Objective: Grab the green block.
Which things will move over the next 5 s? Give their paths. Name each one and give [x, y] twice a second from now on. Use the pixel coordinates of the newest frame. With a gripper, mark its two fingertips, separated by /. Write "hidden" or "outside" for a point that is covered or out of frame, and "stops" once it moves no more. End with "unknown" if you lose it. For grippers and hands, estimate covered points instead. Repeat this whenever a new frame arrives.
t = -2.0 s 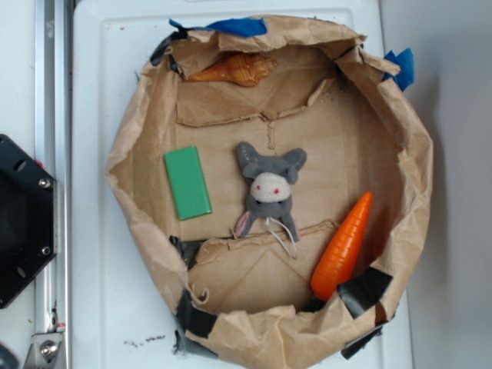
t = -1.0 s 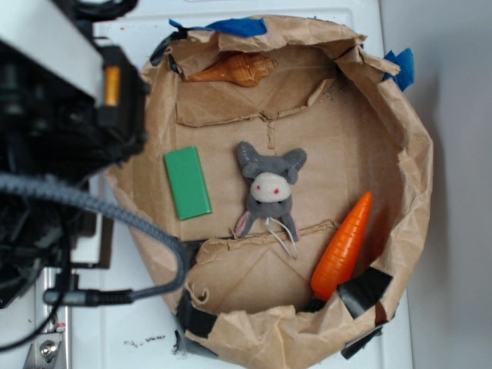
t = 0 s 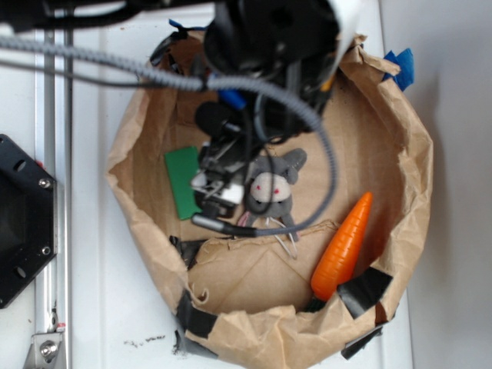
gray plush bunny: [270, 187] [270, 187] [270, 187] [270, 187] [270, 187] [270, 187] [270, 187] [266, 189] [259, 192] [258, 187] [263, 183]
robot's right gripper: [258, 116]/[230, 192] [230, 149]/[185, 214] [231, 150]/[186, 214] [243, 163]/[191, 216] [256, 156]/[198, 201] [261, 151]/[205, 195] [274, 134]/[221, 179] [234, 180]/[179, 219] [221, 185]/[165, 224] [217, 180]/[161, 220] [230, 185]/[178, 225]

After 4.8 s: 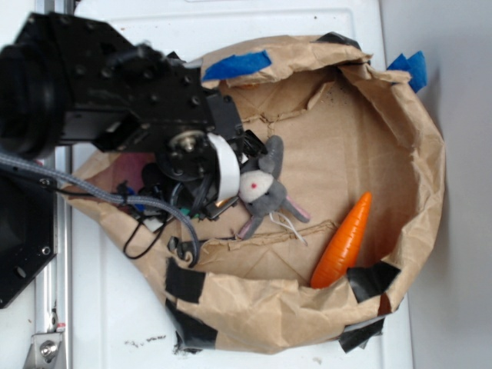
green block: [188, 182] [189, 182] [190, 182] [193, 184] [199, 188] [201, 188] [201, 188] [201, 188] [201, 188] [201, 188] hidden
gray plush bunny: [261, 184] [266, 182] [270, 183] [273, 187] [278, 189] stops
brown conch shell: [237, 73] [238, 84] [238, 90] [238, 87] hidden hidden hidden hidden [237, 71] stops
robot's right gripper: [224, 183]/[170, 223] [239, 189]/[187, 229] [234, 198]/[198, 226] [233, 198]/[200, 224] [233, 188]/[218, 204] [225, 142]/[221, 164] [233, 129]/[229, 162] [247, 135]/[214, 207] [251, 164]/[204, 223] [243, 181]/[189, 229] [237, 190]/[184, 236]

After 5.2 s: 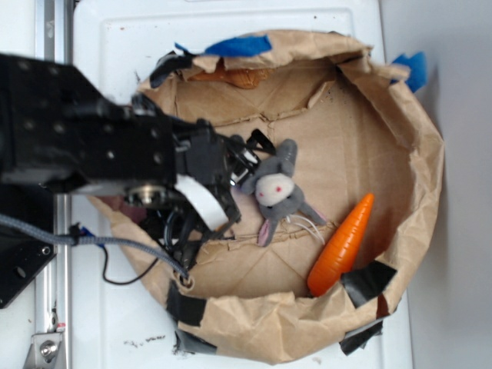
robot's right gripper: [241, 193]/[190, 239] [247, 201]/[197, 245] [245, 204]/[211, 234] [244, 205]/[214, 232] [234, 207]/[217, 222] [220, 172]/[210, 190] [226, 163]/[218, 183] [227, 155]/[213, 188] [235, 136]/[206, 207] [236, 135]/[205, 208] [242, 161]/[194, 214]

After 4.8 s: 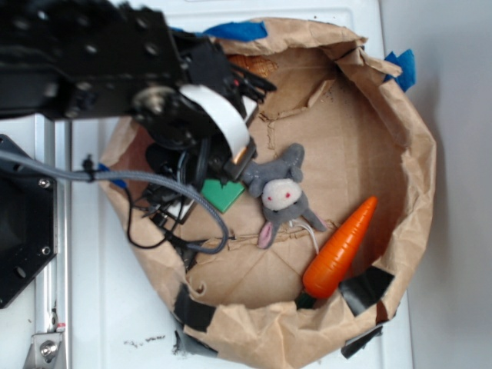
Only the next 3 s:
green block: [210, 181] [210, 181] [210, 181] [211, 179] [209, 177] [204, 162] [198, 139]
gray plush bunny: [280, 191] [278, 191] [287, 185] [305, 183] [308, 183] stops
robot's right gripper: [240, 148]/[199, 211] [242, 176]/[190, 223] [255, 187]/[204, 230] [263, 195]/[214, 239] [254, 200]/[217, 234] [251, 198]/[216, 231] [258, 143]/[238, 196]

